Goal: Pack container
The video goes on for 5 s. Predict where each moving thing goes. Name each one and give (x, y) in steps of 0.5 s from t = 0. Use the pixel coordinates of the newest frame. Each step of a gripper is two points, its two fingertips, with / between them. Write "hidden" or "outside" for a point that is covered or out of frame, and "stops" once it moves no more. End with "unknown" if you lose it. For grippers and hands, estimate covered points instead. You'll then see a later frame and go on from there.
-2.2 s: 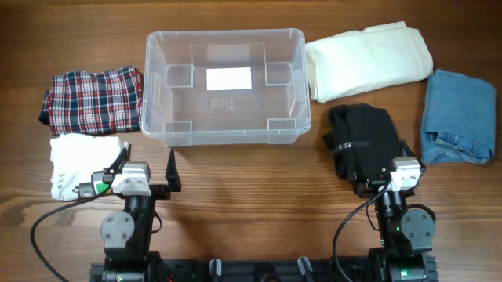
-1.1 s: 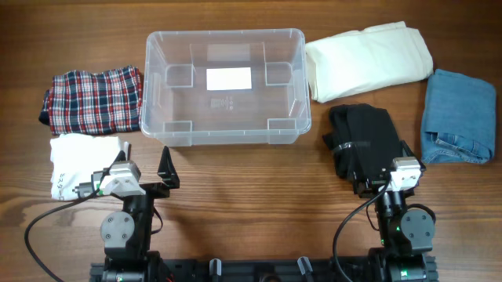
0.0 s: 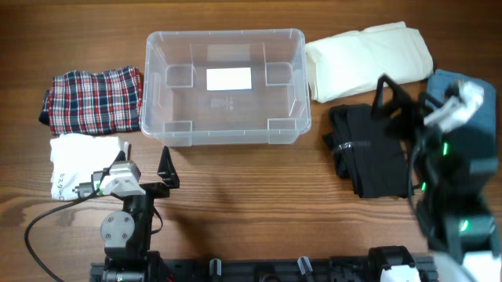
folded cream cloth: (369, 61) (369, 61) (369, 61) (369, 61) (368, 61) (367, 61) (368, 58) (381, 43) (380, 17) (308, 14) (236, 38)
robot's right gripper: (383, 72)/(420, 88) (395, 5)/(433, 29) (391, 24)/(422, 52) (369, 61)/(392, 88) (369, 68)/(387, 93) (368, 72)/(377, 85) (373, 75)/(375, 78) (393, 39)/(395, 42) outside (306, 4)/(309, 6) (223, 36)/(226, 39)

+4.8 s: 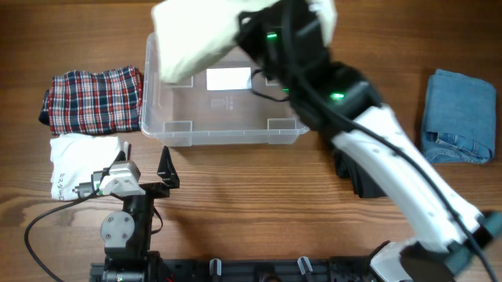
folded cream cloth: (242, 28) (227, 53) (220, 69) (224, 81) (226, 88) (226, 91) (226, 93) stops
robot's right gripper: (241, 18)/(244, 21) (223, 47)/(226, 50) (215, 60)/(218, 62) (210, 63)/(224, 77) (201, 76)/(226, 86) (208, 81)/(241, 83) (223, 92)/(250, 91) (385, 54)/(418, 70) (494, 103)/outside (470, 141)/(475, 180) (469, 136)/(466, 173)

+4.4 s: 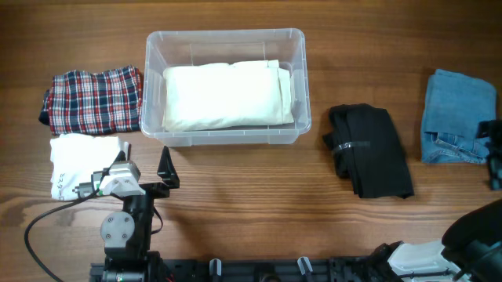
folded blue jeans: (459, 117) (459, 117) (459, 117) (459, 117) (458, 117) (475, 108) (421, 68) (338, 45) (271, 55) (258, 67) (256, 80)
robot's right gripper: (481, 139)/(489, 180) (468, 137)/(465, 175) (462, 129)/(459, 165) (454, 131)/(453, 157) (454, 142)/(454, 143) (479, 123)/(480, 125) (462, 82)/(462, 85) (335, 63)/(336, 66) (266, 78)/(267, 81) (263, 90)/(264, 93) (259, 98)/(260, 101)

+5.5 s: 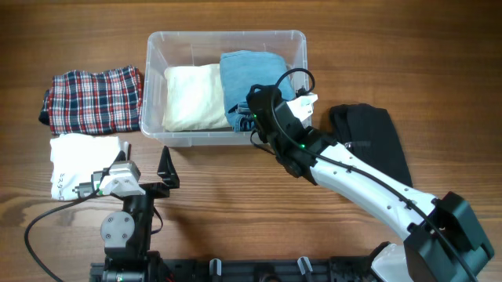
robot's left gripper: (124, 151)/(165, 147) (124, 151)/(165, 147) (124, 151)/(165, 147) (124, 151)/(165, 147) (124, 151)/(165, 147) (124, 151)/(165, 147) (124, 151)/(165, 147) (124, 151)/(165, 147) (124, 151)/(165, 147) (124, 151)/(165, 147) (104, 144)/(143, 129)
robot's right gripper: (255, 87)/(262, 110) (247, 77)/(258, 97) (253, 77)/(265, 102) (264, 87)/(264, 87) (258, 104)/(258, 104) (256, 102)/(257, 101) (247, 111)/(247, 111) (233, 79)/(258, 69) (382, 65)/(427, 78) (386, 73)/(432, 85) (386, 74)/(431, 86)

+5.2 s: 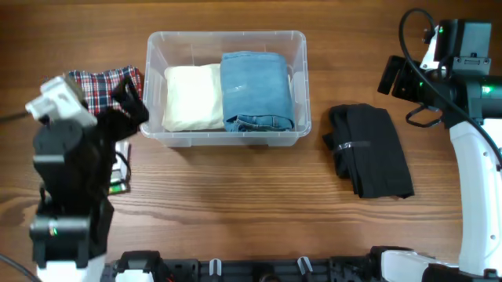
folded white printed shirt: (89, 166) (89, 166) (89, 166) (89, 168) (91, 177) stops
robot's left gripper: (86, 101)/(128, 80) (71, 120)/(88, 81) (77, 122)/(80, 84) (95, 137)/(98, 102) (98, 139)/(98, 104) (93, 135)/(93, 99) (93, 135)/(93, 100) (24, 86)/(55, 58) (25, 104)/(59, 85) (40, 117)/(73, 102) (58, 122)/(75, 114)

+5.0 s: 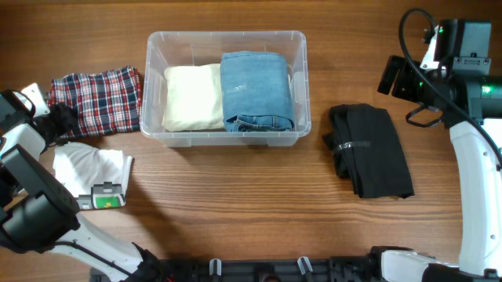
folded plaid cloth: (93, 103) (83, 97) (82, 98) (85, 102) (86, 102) (86, 102) (83, 100) (58, 63) (63, 17) (140, 22) (187, 41)
robot's left gripper: (58, 122)/(75, 114) (52, 103)/(52, 103) (48, 123)/(67, 102) (27, 128)/(51, 99) (29, 131)/(54, 105) (50, 130)/(65, 114) (56, 114)/(57, 113) (29, 66)/(30, 65) (28, 6)/(28, 5) (150, 23)/(151, 21) (166, 38)/(167, 36)

